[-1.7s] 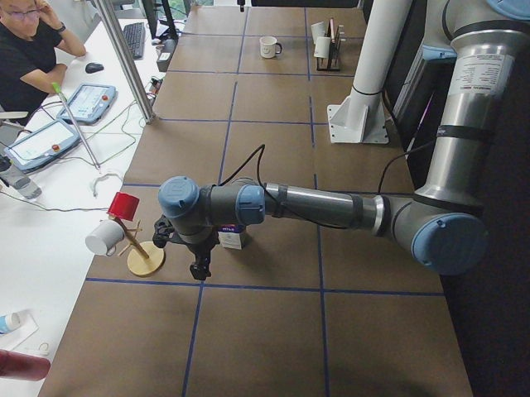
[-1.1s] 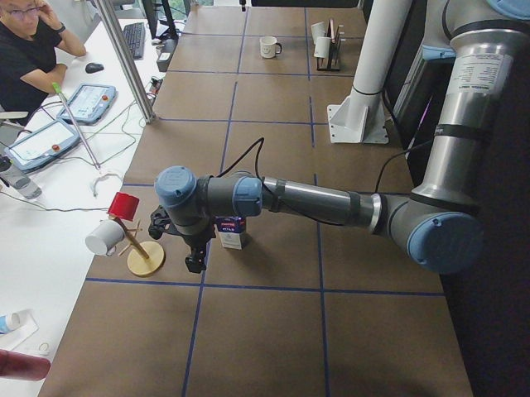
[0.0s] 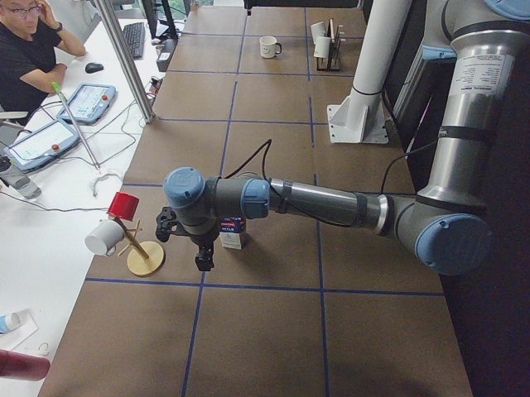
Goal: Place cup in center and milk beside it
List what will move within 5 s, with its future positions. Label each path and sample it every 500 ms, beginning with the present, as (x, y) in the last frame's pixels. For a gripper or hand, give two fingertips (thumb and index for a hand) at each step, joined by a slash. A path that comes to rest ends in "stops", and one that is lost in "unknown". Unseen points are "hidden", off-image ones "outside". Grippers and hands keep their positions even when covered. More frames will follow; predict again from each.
white mug with dark handle: (269, 47) (269, 47) (269, 47) (265, 50) (258, 56) (249, 72) (241, 99) (240, 106) stops
robot's left gripper: (211, 266)/(216, 237) (208, 264)/(214, 235) (208, 263)/(213, 234) (209, 262)/(215, 233) (210, 261)/(216, 232) (210, 260)/(216, 231) (211, 258)/(217, 229) (210, 233)/(215, 206) (220, 213)/(223, 190) (223, 220)/(229, 198) (221, 226)/(228, 204)
robot's right gripper: (251, 19)/(248, 13) (262, 33)/(261, 27) (271, 41)/(270, 35) (269, 47)/(268, 42) (263, 47)/(263, 47) (249, 74)/(250, 73) (242, 98)/(243, 98) (241, 104)/(243, 100) (239, 78)/(244, 72) (241, 72)/(245, 66) (241, 73)/(245, 66)

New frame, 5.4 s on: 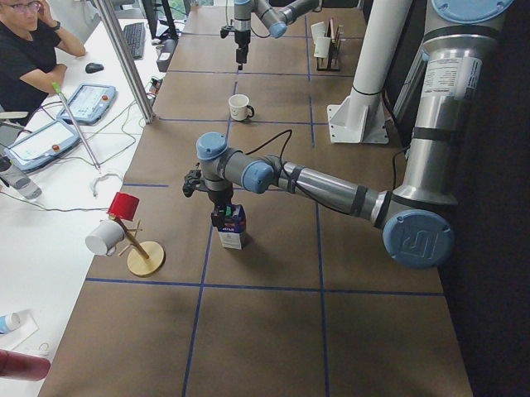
blue and white milk carton: (232, 227) (227, 211) (226, 184) (235, 134) (238, 113) stops
robot's left gripper: (222, 228)/(229, 207) (223, 218)/(226, 208) (216, 159)/(218, 151) (232, 119)/(233, 112) (234, 106)/(235, 100) (235, 108)/(236, 100) (223, 98)/(225, 84) (200, 119)/(203, 101) (175, 198)/(188, 176) (165, 245)/(180, 218) (173, 250)/(186, 222)
robot's right gripper: (241, 73)/(245, 66) (240, 69)/(244, 63) (240, 52)/(243, 47) (243, 47)/(245, 41) (244, 46)/(246, 41) (243, 47)/(246, 41) (243, 48)/(245, 42) (240, 38)/(242, 32) (240, 7)/(240, 2) (248, 2)/outside (248, 5)/outside

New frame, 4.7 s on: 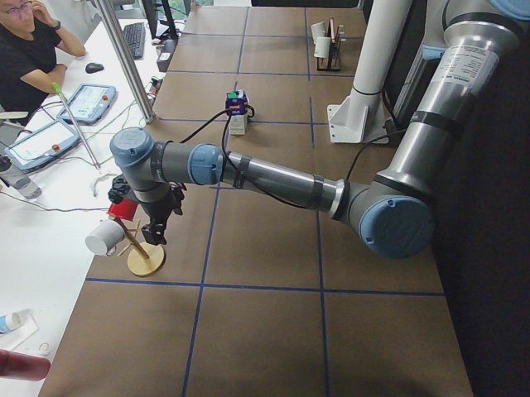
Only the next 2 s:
seated person's hand: (34, 10)/(30, 2) (36, 18)/(33, 10) (38, 26)/(36, 19) (38, 30)/(35, 23) (37, 32)/(32, 26)
robot's left gripper: (164, 244)/(179, 217) (183, 255)/(195, 227) (201, 260)/(209, 231) (202, 264)/(211, 236) (199, 269)/(209, 241)

